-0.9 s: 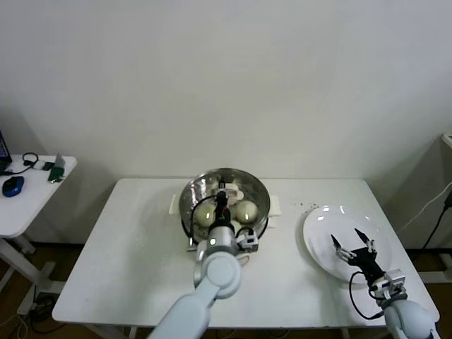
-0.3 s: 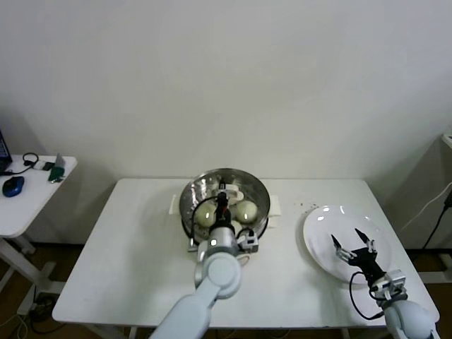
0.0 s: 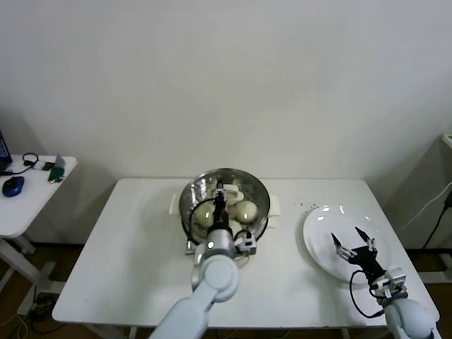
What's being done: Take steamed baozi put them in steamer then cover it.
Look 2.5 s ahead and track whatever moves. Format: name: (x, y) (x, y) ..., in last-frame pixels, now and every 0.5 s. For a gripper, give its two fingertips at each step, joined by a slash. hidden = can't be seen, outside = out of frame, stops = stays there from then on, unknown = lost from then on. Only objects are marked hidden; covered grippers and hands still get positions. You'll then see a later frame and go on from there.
robot's left gripper: (221, 178)/(222, 183) (214, 175)/(219, 193) (200, 173)/(214, 195) (147, 178)/(179, 191) (111, 218)/(144, 220) unknown

